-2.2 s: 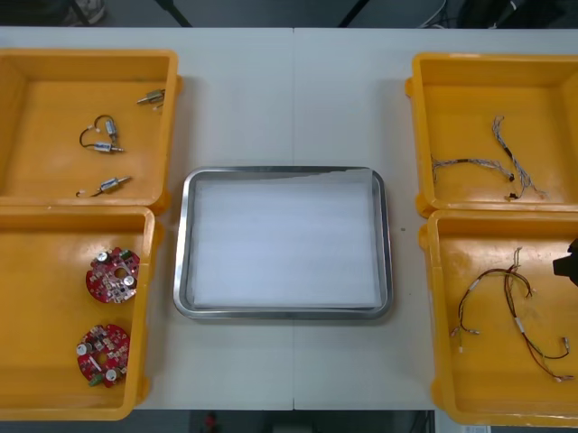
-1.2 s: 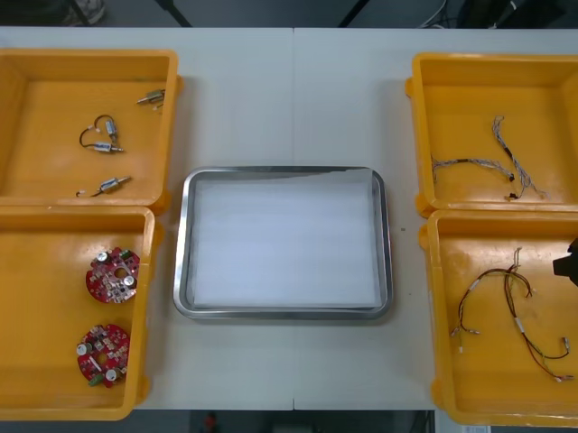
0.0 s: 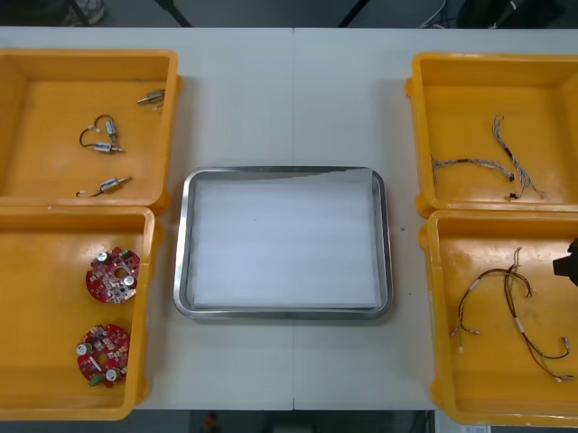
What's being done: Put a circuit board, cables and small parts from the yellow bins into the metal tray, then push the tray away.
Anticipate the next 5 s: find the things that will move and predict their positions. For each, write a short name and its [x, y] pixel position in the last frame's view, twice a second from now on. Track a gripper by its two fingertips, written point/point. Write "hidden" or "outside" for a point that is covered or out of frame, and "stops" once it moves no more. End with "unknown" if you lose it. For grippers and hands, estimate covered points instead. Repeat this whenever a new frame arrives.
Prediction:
multicolored wire cable: [522, 323] [522, 323] [522, 323] [522, 323] [522, 323] [522, 323] [522, 323] [522, 323] [523, 323] [526, 326] [555, 305]
left gripper: outside outside outside outside outside [35, 311]/[45, 284] [64, 344]/[75, 317] [79, 354]/[90, 327] [87, 356]/[97, 333] [91, 351]/[97, 338] [88, 350]/[92, 340]
right gripper: outside outside outside outside outside outside [541, 343]/[530, 317] [528, 347]/[519, 322] [525, 345]/[521, 327] [528, 340]/[526, 335] outside

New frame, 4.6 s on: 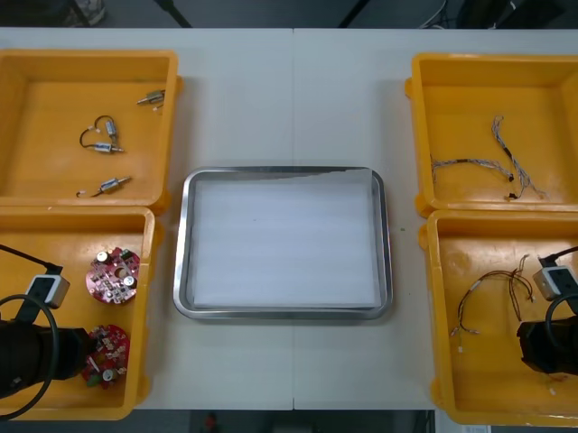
red round circuit board: [103, 356] [99, 357] [72, 351] [53, 314] [93, 274] [164, 266] [225, 268] [233, 275] stops
multicolored wire cable: [527, 327] [563, 300] [576, 249] [567, 229] [553, 239] [549, 242] [547, 242] [546, 242] [546, 242] [545, 239] [529, 239]
left gripper: [91, 350]/[96, 340] [87, 350]/[91, 340] [57, 342]/[62, 332] [37, 304]/[43, 294] [78, 260]/[85, 250] [151, 253]/[158, 244] [214, 257]/[221, 248] [222, 265]/[229, 256] [218, 269]/[232, 253] [208, 263]/[229, 240] [175, 227]/[204, 202]
right gripper: [529, 341]/[527, 336] outside outside [572, 252]/[575, 248] [566, 256]/[569, 253] [562, 258]/[565, 254] [560, 258]/[563, 254] [559, 257]/[563, 253] [559, 257]/[563, 253] [558, 255]/[561, 251] [543, 254]/[546, 250]

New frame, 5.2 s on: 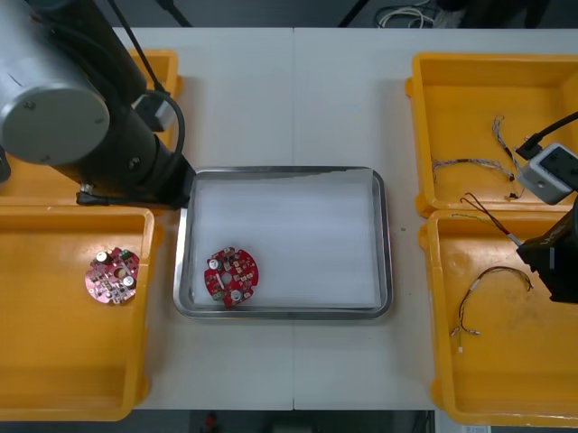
multicolored wire cable: [515, 240] [476, 209] [379, 216] [334, 253] [306, 276] stops
small metal cylinder with wire: hidden [100, 145] [100, 145] [100, 145] [100, 145] [100, 146] [99, 147] [95, 150] [74, 135] [103, 125] [177, 175]
left gripper: [150, 200]/[183, 173] [105, 159]/[144, 151] [79, 139]/[117, 124] [70, 145]/[102, 127] [69, 151]/[97, 132] [80, 158]/[105, 139] [88, 161]/[108, 144] [90, 157]/[101, 147] [68, 141]/[82, 132] [97, 126]/[112, 123] [171, 176]/[185, 176]
right gripper: [529, 255]/[533, 252] [493, 226]/[497, 222] [400, 226]/[402, 221] [349, 264]/[349, 260] [318, 290]/[318, 285] [319, 294]/[319, 282] [335, 278]/[333, 252] [373, 230]/[365, 202] [437, 193]/[424, 166] [495, 169]/[483, 144] [513, 148]/[503, 128]

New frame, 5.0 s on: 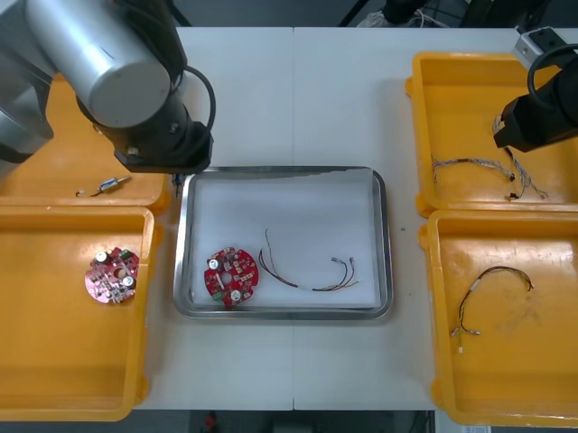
small metal cylinder with wire: [177, 175] [207, 205] [219, 211] stops
gray twisted cable: [514, 161] [514, 161] [514, 161] [514, 161] [515, 160] [516, 160] [523, 155] [535, 133] [495, 140] [421, 165] [348, 190]
left gripper: [171, 176]/[185, 176] [201, 205]/[214, 205] [207, 213]/[229, 208] [196, 200]/[226, 195] [166, 171]/[199, 163] [130, 137]/[163, 123] [110, 124]/[143, 107] [100, 124]/[129, 108] [98, 126]/[124, 110] [103, 128]/[125, 112] [107, 130]/[126, 115]
right gripper: [513, 148]/[503, 128] [521, 150]/[522, 126] [520, 146]/[530, 128] [510, 151]/[525, 137] [506, 156]/[519, 145] [509, 155]/[516, 150] [518, 150]/[522, 146] [529, 125]/[533, 122] [492, 133]/[495, 130] [421, 163]/[423, 159] [351, 193]/[352, 189]

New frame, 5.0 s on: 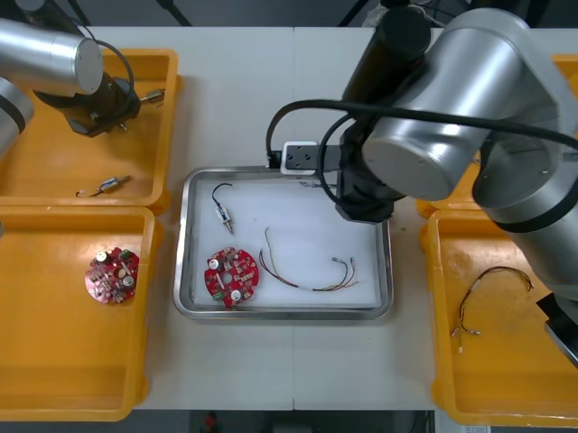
small metal cylinder with wire: [114, 121] [114, 121] [114, 119] [115, 109] [122, 100] [126, 98] [129, 98] [159, 117] [208, 168] [238, 203] hidden
gray twisted cable: [348, 190] [330, 203] [315, 215] stops
left gripper: [107, 130]/[126, 115] [110, 128]/[123, 116] [112, 127]/[122, 118] [113, 121]/[127, 115] [120, 111]/[135, 106] [124, 109]/[138, 105] [126, 108]/[141, 105] [155, 127]/[169, 125] [203, 175]/[217, 174] [234, 207]/[247, 205] [240, 215]/[252, 212]
right gripper: [351, 193]/[352, 189] [334, 206]/[334, 202] [319, 219]/[319, 211] [320, 222]/[322, 197] [335, 197]/[337, 166] [393, 190]/[391, 158] [462, 188]/[455, 157] [525, 210]/[515, 179] [554, 247]/[545, 219] [573, 267]/[565, 240] outside

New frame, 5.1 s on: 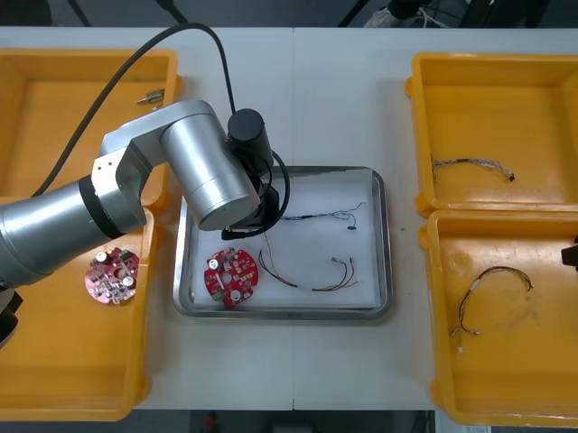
red round circuit board: [231, 277] [231, 277] [231, 277] [231, 277] [231, 277] [231, 277] [231, 277] [231, 277] [231, 277] [232, 274] [236, 262]
small metal cylinder with wire: hidden hidden [222, 211] [222, 211] [222, 211] [222, 211] [222, 211] [222, 211] [222, 211] [224, 209] [231, 198]
small metal cylinder with wire: hidden hidden [245, 213] [245, 213] [245, 213] [245, 213] [245, 213] [245, 213] [245, 213] [246, 211] [253, 201]
left gripper: [240, 216]/[253, 213] [233, 216]/[260, 210] [187, 185]/[222, 177] [97, 173]/[127, 152] [16, 188]/[38, 161] outside outside outside outside outside outside
right gripper: outside outside outside [490, 257]/[481, 229] [384, 266]/[377, 244] [317, 290]/[315, 278] [306, 311]/[306, 306] [297, 323]/[297, 319] [291, 328]/[291, 323] [290, 321]/[290, 316] [289, 313]/[289, 309]

